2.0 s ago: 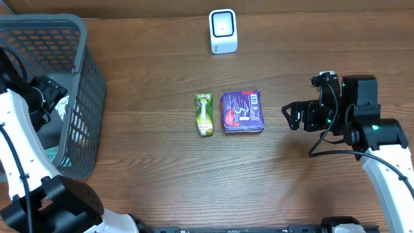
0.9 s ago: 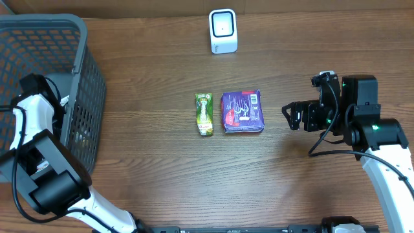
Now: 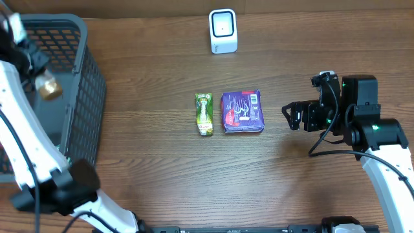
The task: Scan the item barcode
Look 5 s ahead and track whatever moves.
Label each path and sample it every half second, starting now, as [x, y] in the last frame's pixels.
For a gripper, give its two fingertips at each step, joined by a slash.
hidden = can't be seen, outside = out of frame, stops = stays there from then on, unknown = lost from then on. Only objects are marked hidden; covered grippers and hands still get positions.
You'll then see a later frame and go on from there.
white tube with gold cap: [34, 58] [107, 72] [172, 89] [183, 112] [182, 118] stops
robot's left gripper: [36, 71]/[37, 70] [125, 60]/[125, 59] [168, 100]/[168, 100] [180, 125]/[182, 125] [171, 97]/[191, 94] [79, 87]/[108, 71] [14, 139]/[26, 111] [46, 151]/[55, 128] [42, 158]/[55, 131] [50, 167]/[59, 142] [57, 170]/[61, 145]

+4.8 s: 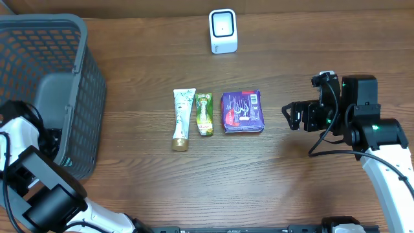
teal packet: hidden hidden [57, 86] [74, 60] [149, 76] [163, 113] [171, 120] stops
robot's left gripper: [56, 172]/[62, 147] [57, 152]/[57, 151] [67, 111]/[67, 110] [74, 56]/[76, 55] [156, 77]/[158, 77] [159, 119]/[161, 118] [164, 124]/[180, 124] [170, 108]/[182, 108] [162, 71]/[174, 71] [130, 71]/[173, 70] [132, 68]/[174, 67]

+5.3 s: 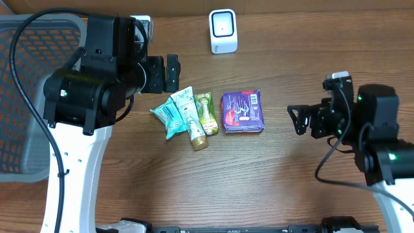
robot's left gripper: [133, 68]/[175, 67] [133, 68]/[175, 67] [133, 68]/[175, 67] [133, 67]/[175, 67] [133, 67]/[175, 67] [133, 67]/[175, 67] [133, 67]/[175, 67] [130, 69]/[172, 68] [104, 80]/[148, 82] [113, 125]/[153, 128] [122, 132]/[159, 136]
robot's right gripper: [289, 112]/[322, 103] [295, 116]/[330, 105] [300, 123]/[338, 109] [307, 112]/[349, 98] [300, 130]/[338, 121] [293, 137]/[328, 128] stops

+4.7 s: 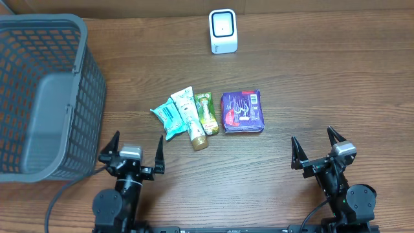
robot's right gripper: [293, 138]/[327, 128] [293, 138]/[327, 128] [293, 138]/[327, 128] [293, 138]/[327, 128] [293, 138]/[327, 128] [293, 138]/[327, 128] [293, 138]/[327, 128] [287, 140]/[319, 126] [278, 112]/[309, 99] [264, 100]/[288, 95] [248, 110]/[267, 110]

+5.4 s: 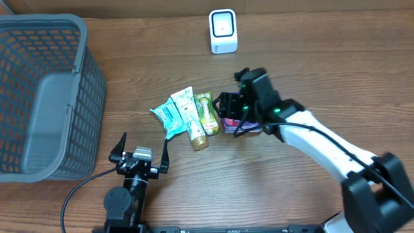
purple package: [243, 111] [243, 111] [248, 105] [256, 99] [257, 98] [257, 98] [256, 85] [256, 54] [257, 23] [259, 3] [252, 5]
robot's right gripper: [215, 107]/[231, 108] [210, 115]/[220, 117] [228, 125]/[238, 128] [262, 106]/[278, 112] [268, 94]/[287, 99] [259, 103]/[276, 106] [269, 102]/[274, 105] [273, 79]/[279, 79] [261, 60]/[264, 59] outside [251, 3]/[252, 2]

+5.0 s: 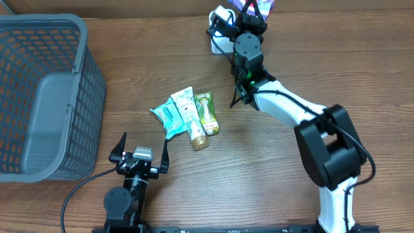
purple package: [252, 5] [237, 18] [237, 12] [239, 9] [238, 7] [251, 25] [276, 59] [327, 84] [336, 102] [335, 115] [336, 116]
robot's right gripper: [251, 3]/[252, 2] [241, 18]/[242, 17] [239, 12]/[239, 12] [250, 9]/[250, 9] [245, 10]/[245, 9] [227, 17]/[227, 16] [275, 57]/[276, 57] [337, 96]/[338, 96] [342, 121]/[342, 122] [336, 118]/[349, 134] [291, 84]/[312, 90]

